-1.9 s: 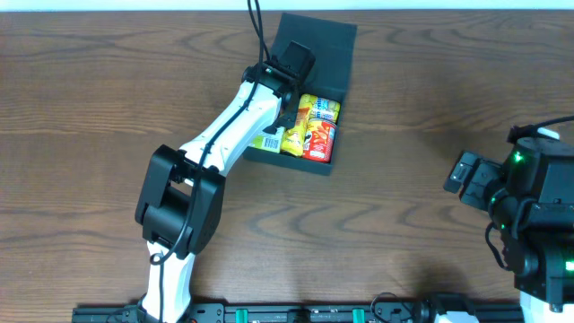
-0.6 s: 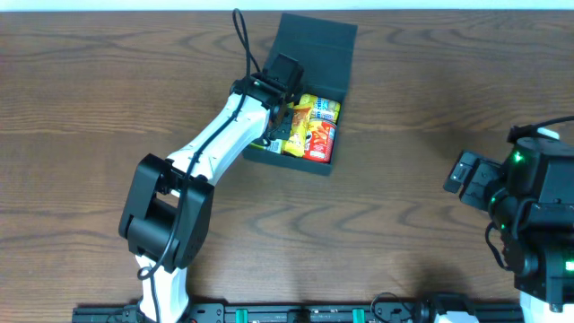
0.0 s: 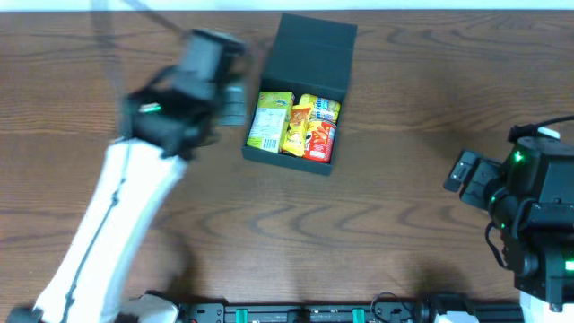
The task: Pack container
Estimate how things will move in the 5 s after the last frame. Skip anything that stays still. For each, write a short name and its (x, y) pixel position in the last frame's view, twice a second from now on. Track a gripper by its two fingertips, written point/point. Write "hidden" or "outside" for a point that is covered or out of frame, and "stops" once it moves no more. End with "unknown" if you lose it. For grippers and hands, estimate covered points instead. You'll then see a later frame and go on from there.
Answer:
dark green hinged box: (301, 95) (301, 95) (301, 95) (301, 95) (302, 95) (306, 96) (313, 109) (293, 152) (285, 170) stops
light green carton: (270, 121) (270, 121) (270, 121) (270, 121) (271, 121) (274, 121) (283, 137) (270, 192) (264, 214) (261, 215) (258, 216)
yellow-orange snack packet: (297, 130) (297, 130) (297, 130) (297, 130) (297, 130) (300, 131) (310, 146) (300, 193) (294, 213) (292, 216) (289, 219)
yellow Mentos bottle: (319, 109) (319, 109) (319, 109) (319, 109) (320, 109) (323, 109) (333, 124) (315, 164) (308, 182) (308, 185) (307, 189)
red Pringles can: (318, 141) (318, 141) (318, 141) (318, 141) (320, 141) (322, 142) (334, 157) (325, 201) (320, 221) (317, 225) (314, 229)
robot's left gripper: (225, 93)/(226, 93) (60, 145)/(108, 118) (64, 149)/(109, 122) stops
robot's right gripper: (460, 156)/(516, 176) (446, 139)/(499, 156) (355, 84)/(400, 98) (325, 87)/(357, 105) (332, 103)/(360, 115) (351, 108)/(351, 108) (357, 122)/(357, 122) (342, 149)/(342, 149) (329, 180)/(329, 180) (329, 183)/(329, 183) (329, 198)/(352, 203)

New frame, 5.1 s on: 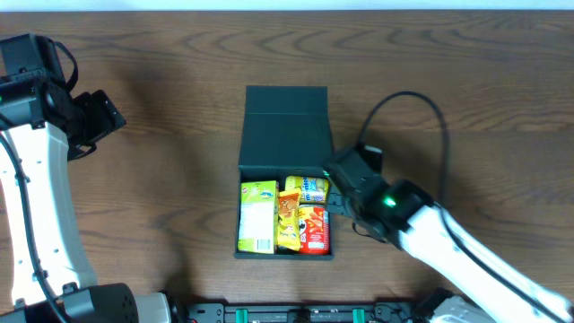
dark green hinged box: (285, 173) (285, 173) (285, 173) (285, 173) (285, 173) (281, 166) (280, 169) (286, 208) stops
robot's right gripper: (332, 192)/(354, 197) (395, 144)/(395, 144) (353, 151)/(353, 151) (341, 151)/(341, 151) (330, 149)/(330, 149) (318, 116)/(318, 116) (308, 108)/(308, 108) (325, 111)/(325, 111) (330, 175)/(330, 175) (312, 240)/(312, 240) (295, 277)/(295, 277)

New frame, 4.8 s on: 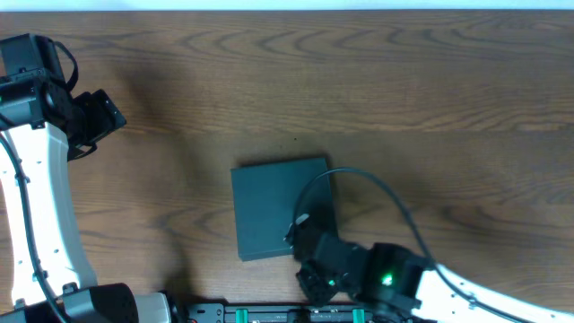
dark green hinged box: (284, 209) (284, 209) (282, 185) (282, 163) (287, 146) (293, 130) (295, 120) (294, 113) stops
robot's right gripper: (304, 273)/(304, 273) (273, 263)/(273, 263) (270, 220)/(270, 220) (251, 210)/(251, 210) (263, 180)/(263, 180) (282, 166)/(282, 166) (299, 159)/(299, 159) (290, 149)/(290, 149) (275, 136)/(275, 136) (319, 110)/(319, 110) (411, 110)/(433, 107)

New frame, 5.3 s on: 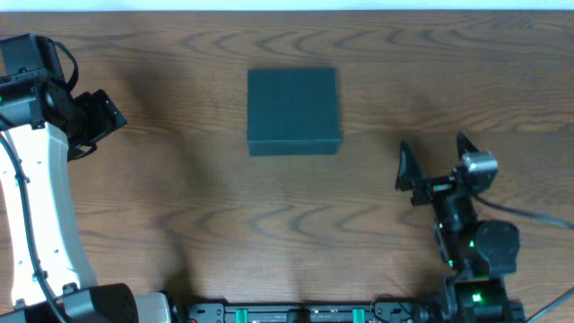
robot's left gripper: (65, 149)/(111, 122) (65, 149)/(111, 122) (65, 149)/(111, 122) (65, 148)/(111, 122) (65, 149)/(111, 122) (66, 152)/(114, 125) (66, 129)/(134, 118) (155, 146)/(207, 180) (217, 213)/(241, 254) (226, 223)/(250, 266) (159, 164)/(209, 178)
robot's right gripper: (404, 141)/(456, 133) (433, 155)/(492, 152) (438, 172)/(503, 165) (414, 168)/(468, 163) (401, 179)/(449, 175) stops

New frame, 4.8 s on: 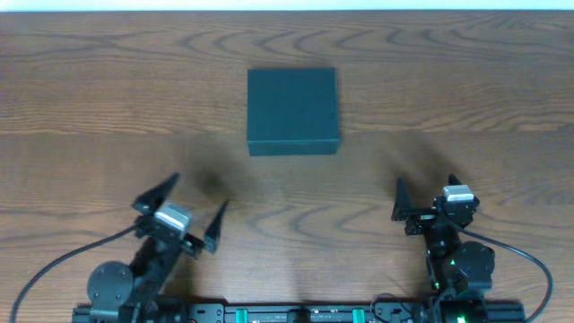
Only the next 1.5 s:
robot's left gripper: (179, 174)/(226, 199) (134, 165)/(185, 165) (139, 180)/(186, 178) (138, 180)/(185, 178)

